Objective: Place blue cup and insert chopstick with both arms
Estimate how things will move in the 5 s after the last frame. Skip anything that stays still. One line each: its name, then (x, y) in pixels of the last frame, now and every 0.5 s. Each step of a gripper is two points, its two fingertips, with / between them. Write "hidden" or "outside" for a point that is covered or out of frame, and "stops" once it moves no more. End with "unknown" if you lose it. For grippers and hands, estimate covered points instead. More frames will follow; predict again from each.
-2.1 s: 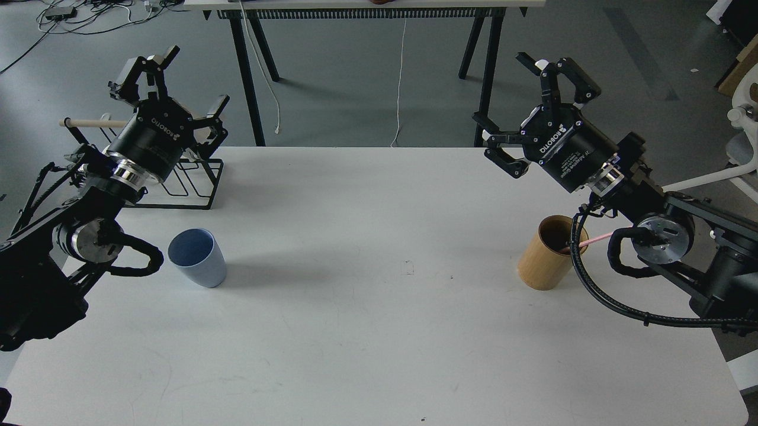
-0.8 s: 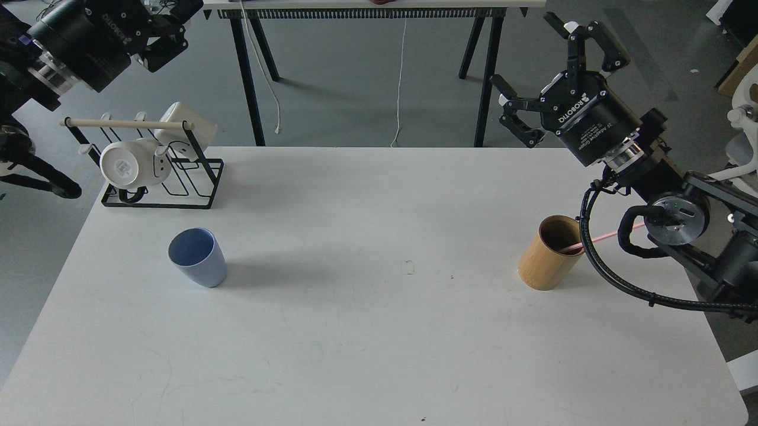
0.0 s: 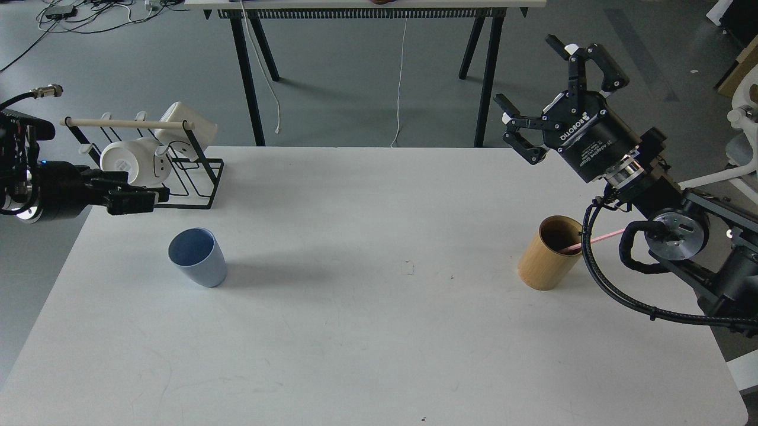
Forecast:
blue cup: (198, 257) (198, 257) (198, 257) (198, 257) (209, 253) (248, 232) (360, 211) (376, 232) (380, 240) stops
left gripper: (163, 191)/(169, 196) (173, 229)/(179, 234) (187, 244)/(192, 247) (189, 245)/(193, 248) (192, 235)/(195, 238) (226, 213)/(230, 217) (345, 187)/(346, 192) (367, 207)/(364, 213) (372, 215)/(369, 221) (372, 215)/(368, 221) (371, 202)/(369, 208)
right gripper: (497, 96)/(548, 37) (499, 102)/(550, 44) (502, 106)/(552, 50) (504, 109)/(554, 52) (510, 106)/(561, 50) (555, 84)/(600, 31) (674, 80)/(676, 37) outside outside outside outside

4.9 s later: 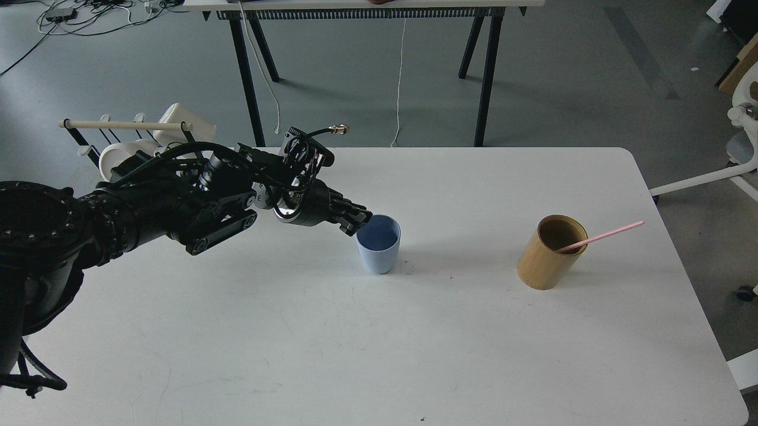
left gripper: (371, 214)/(367, 220) (373, 140)/(378, 146) (336, 89)/(347, 112) (296, 56)/(318, 100) (292, 68)/(316, 112) (289, 79)/(311, 122) (288, 87)/(310, 129) (288, 88)/(309, 131) (289, 96)/(312, 139) (293, 101)/(315, 143) (295, 104)/(317, 147)
right gripper: outside outside outside (643, 224)/(650, 215) (614, 244)/(622, 236) (602, 232)/(610, 224) (583, 236)/(589, 228) (584, 235)/(589, 225) (586, 232)/(591, 223) (589, 228)/(594, 220) (590, 223)/(595, 215)

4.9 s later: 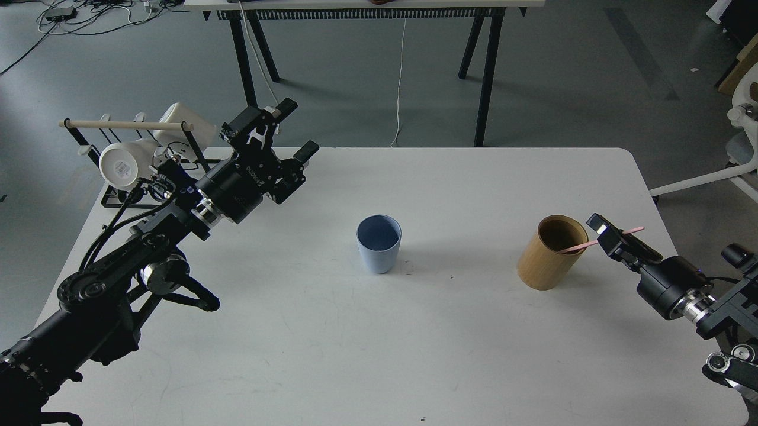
pink chopstick: (574, 248) (576, 247) (597, 232) (627, 203) (623, 137) (511, 135) (420, 161) (401, 187) (396, 219) (400, 230) (403, 232)
left gripper: (295, 103)/(317, 146) (295, 106)/(317, 149) (297, 111)/(319, 153) (297, 113)/(320, 156) (282, 117)/(304, 160) (267, 126)/(289, 167) (258, 131)/(282, 172) (259, 131)/(283, 171) (259, 131)/(283, 171) (255, 124)/(282, 164) (231, 104)/(262, 144)
right gripper: (590, 224)/(595, 215) (591, 222)/(597, 215) (612, 205)/(617, 197) (639, 172)/(645, 164) (636, 99)/(644, 90) (514, 97)/(519, 88) (413, 125)/(417, 116) (388, 149)/(394, 141) (374, 161)/(392, 150) (410, 91)/(423, 80) (544, 13)/(555, 2)

